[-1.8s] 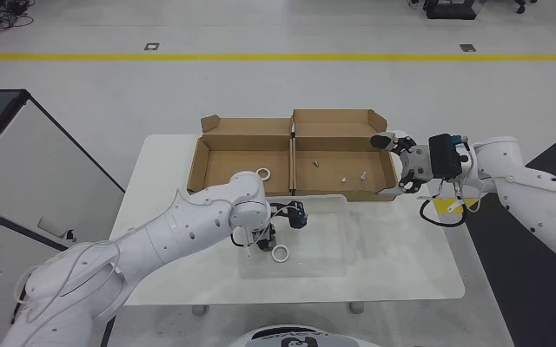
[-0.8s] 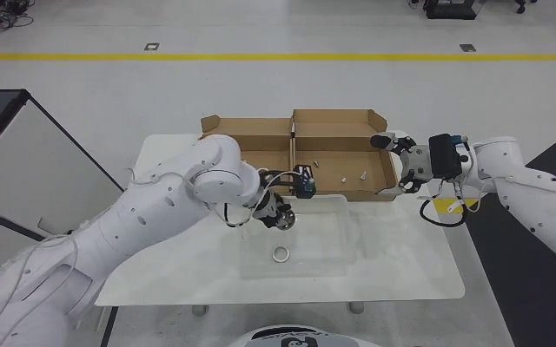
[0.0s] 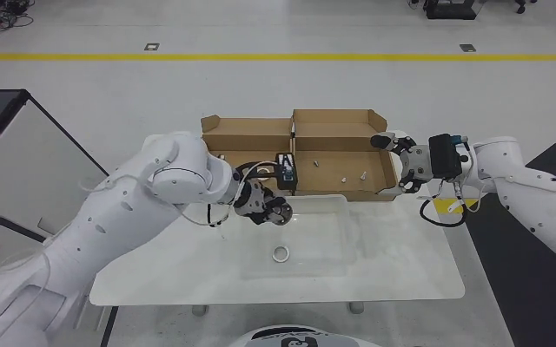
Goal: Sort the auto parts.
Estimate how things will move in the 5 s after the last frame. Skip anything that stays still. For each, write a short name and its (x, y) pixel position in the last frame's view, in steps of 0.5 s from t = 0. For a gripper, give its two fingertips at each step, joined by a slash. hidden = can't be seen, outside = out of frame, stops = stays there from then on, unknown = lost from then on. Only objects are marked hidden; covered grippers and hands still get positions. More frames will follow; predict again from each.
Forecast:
metal flange with bolt holes: (281, 213) (276, 193) (248, 167) (191, 163) (165, 164) (159, 165) (151, 161) (144, 158) (103, 145) (99, 144) (146, 160)
robot's left gripper: (279, 208)/(280, 216) (274, 187)/(275, 194) (248, 162)/(244, 171) (193, 147)/(180, 160) (170, 155)/(152, 170) (164, 159)/(145, 174) (77, 141)/(48, 155) (135, 144)/(115, 157) (127, 143)/(106, 156) (103, 132)/(80, 145) (156, 152)/(138, 165)

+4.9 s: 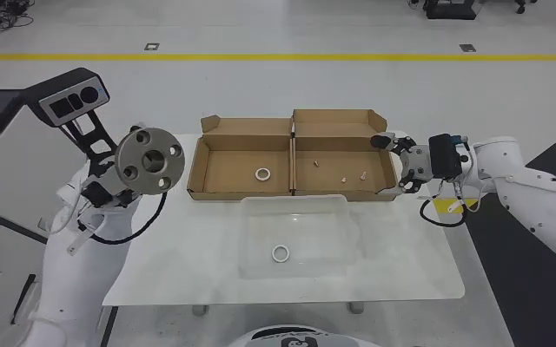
metal flange with bolt holes: (150, 160) (129, 159) (108, 157) (187, 144) (262, 138) (298, 145) (293, 137) (277, 143) (257, 157) (247, 164) (241, 170)
robot's left gripper: (157, 151)/(139, 164) (117, 147)/(95, 160) (119, 147)/(97, 160) (197, 164)/(181, 175) (268, 126)/(264, 133) (295, 148)/(294, 153) (290, 129)/(293, 132) (268, 142)/(272, 146) (254, 153)/(257, 158) (245, 163)/(248, 167) (236, 166)/(239, 170)

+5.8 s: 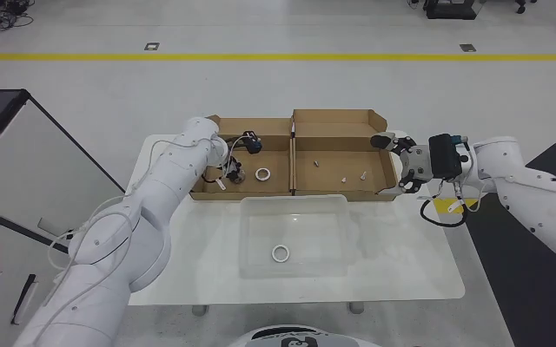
robot's left gripper: (235, 172)/(237, 176) (228, 162)/(242, 186) (238, 144)/(253, 177) (256, 139)/(265, 175) (269, 162)/(275, 203) (267, 187)/(271, 233) (270, 197)/(277, 243) (273, 211)/(281, 256) (280, 220)/(284, 252) (281, 234)/(283, 255) (279, 240)/(281, 256)

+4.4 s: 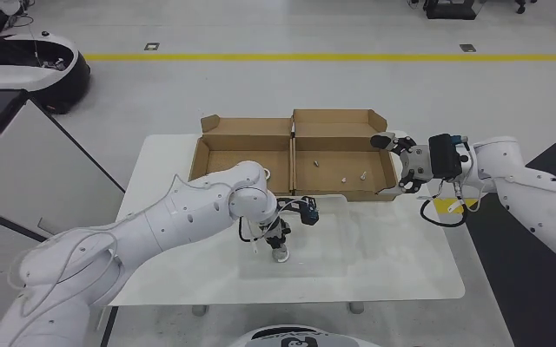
silver metal ring: (281, 253) (281, 253) (281, 253) (282, 246) (284, 238) (284, 230) (280, 225) (276, 220) (249, 214) (208, 218) (141, 183)
robot's left gripper: (281, 232)/(283, 254) (279, 239)/(281, 257) (277, 241)/(279, 255) (277, 241)/(278, 253) (279, 241)/(279, 241) (284, 220)/(285, 221) (285, 208)/(285, 209) (282, 208)/(282, 209) (263, 195)/(263, 196) (238, 206)/(237, 208) (155, 147)/(153, 149)

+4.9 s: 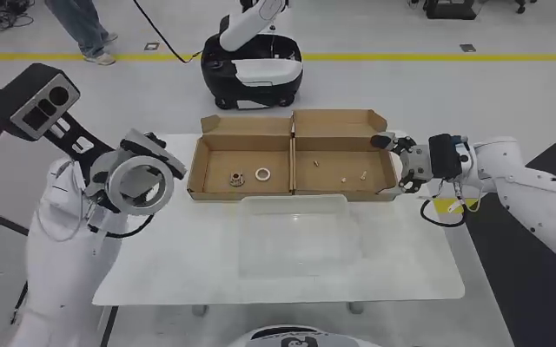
silver metal ring: (140, 186) (144, 174) (145, 170) (115, 156) (119, 150) (152, 160) (136, 157) (134, 160) (148, 160) (222, 156) (260, 139)
robot's left gripper: (163, 161)/(162, 163) (164, 148)/(163, 150) (164, 148)/(163, 150) (144, 135)/(143, 137) (154, 130)/(153, 132) (155, 133)/(154, 134) (175, 141)/(174, 143) (156, 141)/(155, 143) (153, 138)/(152, 140) (236, 143)/(235, 144) (282, 102)/(282, 103)

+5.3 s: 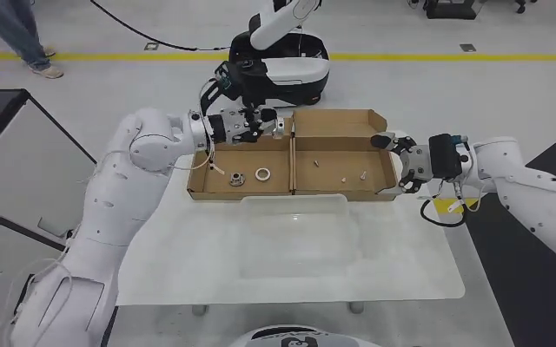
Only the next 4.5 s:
silver metal ring: (278, 128) (257, 145) (236, 150) (223, 160) (218, 169) (220, 172) stops
robot's left gripper: (278, 121)/(278, 121) (255, 141)/(255, 141) (231, 142)/(232, 142) (219, 154)/(219, 155) (216, 165)/(216, 165) (211, 150)/(222, 175) (235, 123)/(250, 161) (260, 118)/(271, 164) (226, 124)/(240, 183) (219, 124)/(234, 185)

